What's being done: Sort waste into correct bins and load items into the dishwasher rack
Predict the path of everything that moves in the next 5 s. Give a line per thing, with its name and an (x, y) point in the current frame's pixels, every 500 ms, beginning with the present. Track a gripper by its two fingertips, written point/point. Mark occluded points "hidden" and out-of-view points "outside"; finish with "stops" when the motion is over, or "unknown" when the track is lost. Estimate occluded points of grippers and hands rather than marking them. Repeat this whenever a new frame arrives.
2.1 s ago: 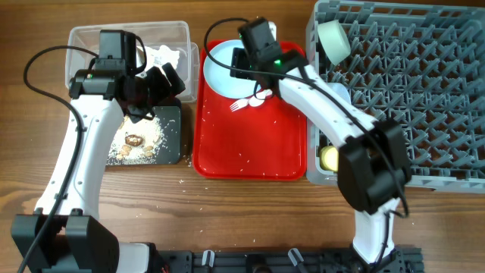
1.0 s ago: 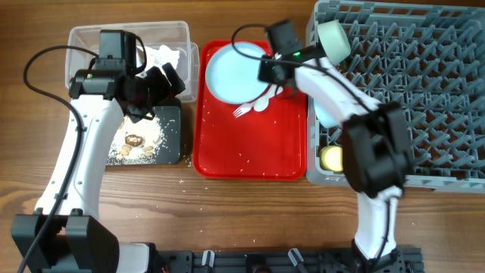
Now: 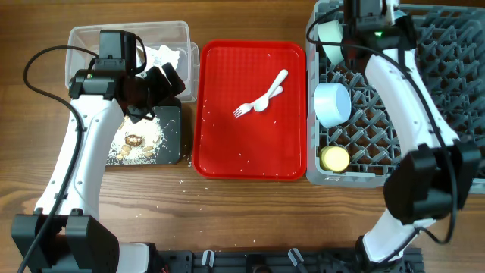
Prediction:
white plastic fork: (258, 102) (258, 102) (258, 102) (258, 102) (244, 64) stops
white plastic spoon: (271, 90) (271, 90) (271, 90) hidden (200, 42) stops
robot's right gripper: (416, 35)/(416, 34) (347, 40)/(393, 30) (254, 93)/(278, 101) (255, 107)/(268, 111) (259, 110)/(262, 111) (235, 72)/(253, 76) (227, 32)/(253, 36) (235, 57)/(255, 61) (243, 69)/(259, 74) (231, 59)/(253, 69) (238, 55)/(255, 67)

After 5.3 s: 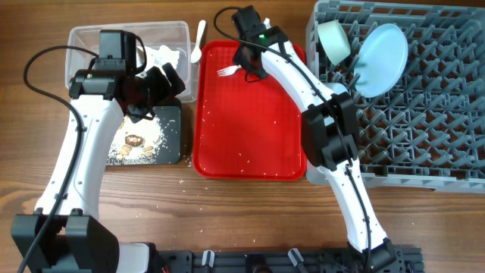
white plastic fork: (244, 66) (251, 79) (254, 86) (255, 89) (291, 106) (328, 123) (365, 140) stops
robot's left gripper: (152, 105)/(183, 84) (152, 105)/(183, 84) (152, 105)/(183, 84) (152, 105)/(183, 84) (152, 105)/(183, 84) (152, 105)/(183, 84) (152, 105)/(183, 84) (152, 104)/(183, 84) (157, 93)/(189, 77) (195, 6)/(234, 11) (196, 16)/(228, 24)
robot's right gripper: (244, 65)/(258, 72) (249, 85)/(256, 87) (248, 99)/(251, 99) (255, 98)/(258, 98) (359, 57)/(362, 58) (383, 118)/(385, 120) (363, 118)/(381, 138) (348, 87)/(375, 96) (304, 65)/(334, 70) (337, 88)/(371, 98) (340, 91)/(374, 101)

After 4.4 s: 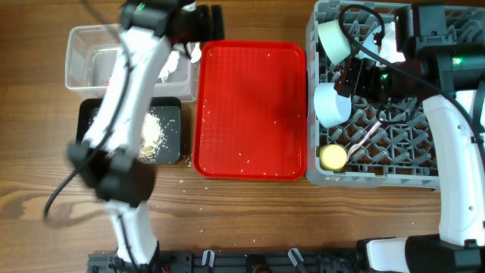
white plastic spoon: (199, 42) hidden hidden hidden (197, 46) (198, 42) (228, 46) hidden (367, 128) stops
clear plastic bin: (132, 62) (132, 62) (122, 64) (118, 64) stops
robot's left gripper: (183, 27)/(223, 24) (202, 15)/(234, 25) (196, 29)/(221, 34) (194, 31)/(215, 34) (190, 36)/(204, 37) (198, 34)/(198, 34) (219, 24)/(220, 24) (312, 66)/(312, 66) (382, 121)/(405, 132) (243, 38)/(288, 35) (161, 22)/(202, 6)
robot's right gripper: (337, 86)/(370, 97) (340, 91)/(374, 101) (342, 91)/(377, 100) (344, 91)/(379, 100) (344, 91)/(379, 100) (344, 86)/(379, 96) (341, 78)/(376, 87) outside outside (439, 74)/outside (329, 49)/(379, 56)

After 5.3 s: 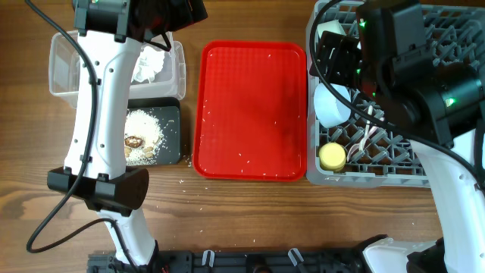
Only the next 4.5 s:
robot's left gripper: (161, 22)/(202, 6) (160, 22)/(202, 6) (160, 22)/(202, 6) (160, 23)/(202, 6) (157, 29)/(200, 15) (125, 27)/(169, 15) (114, 124)/(154, 121) (121, 143)/(159, 140) (125, 147)/(162, 143) (125, 147)/(162, 143)
robot's right gripper: (319, 47)/(370, 59) (344, 27)/(393, 31) (353, 128)/(392, 129) (342, 140)/(380, 138) stops

